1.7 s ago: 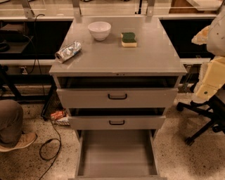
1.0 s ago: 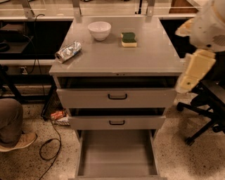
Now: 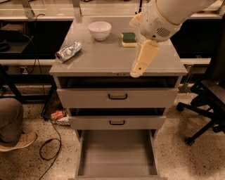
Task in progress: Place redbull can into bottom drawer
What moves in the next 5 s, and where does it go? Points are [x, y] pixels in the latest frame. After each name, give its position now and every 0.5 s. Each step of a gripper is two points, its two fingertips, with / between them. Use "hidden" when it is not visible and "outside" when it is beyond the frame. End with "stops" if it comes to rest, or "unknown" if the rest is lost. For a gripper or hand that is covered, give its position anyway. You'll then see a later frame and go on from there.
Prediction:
silver redbull can: [69, 52] [69, 52] [69, 52] [69, 52] [69, 52] [69, 52] [69, 52] [69, 52] [70, 53] [73, 55] [75, 57]
robot gripper with yellow fingers: [135, 75]/[130, 24] [124, 71]/[116, 25] [114, 66]/[102, 27] [104, 63]/[89, 28] [95, 60]/[77, 29] [86, 59]/[65, 30] [79, 60]/[56, 34] [75, 63]/[52, 38] [75, 64]/[55, 43] [77, 64]/[63, 49] [78, 65]/[70, 54]

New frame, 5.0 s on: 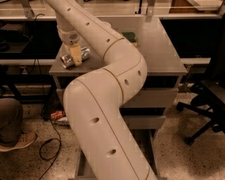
silver redbull can: [75, 57] [75, 57] [75, 56] [76, 53] [78, 51] [84, 47] [93, 47] [105, 55] [113, 67] [120, 80] [128, 94]
robot gripper with yellow fingers: [78, 65]/[70, 54] [78, 64]/[71, 54] [77, 63]/[72, 54] [78, 60]/[74, 52] [79, 58]/[75, 50] [85, 54]/[81, 45] [92, 55]/[90, 45] [104, 63]/[103, 53] [111, 75]/[111, 65] [118, 88]/[118, 78] [124, 101]/[126, 91]

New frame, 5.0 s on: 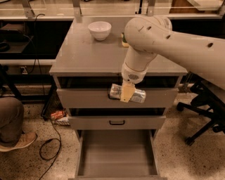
silver redbull can: [128, 94] [128, 107] [129, 121] [130, 131] [133, 144] [133, 155] [132, 158] [131, 157] [133, 158] [131, 159] [130, 159]
robot gripper with yellow fingers: [124, 101]/[126, 91] [124, 114]/[126, 105] [125, 126]/[126, 118] [125, 136]/[126, 128] [127, 149]/[128, 141] [128, 159]/[129, 151] [128, 161]/[129, 154] [127, 160]/[128, 154] [128, 160]/[129, 154] [126, 161]/[127, 156] [125, 161]/[127, 156]

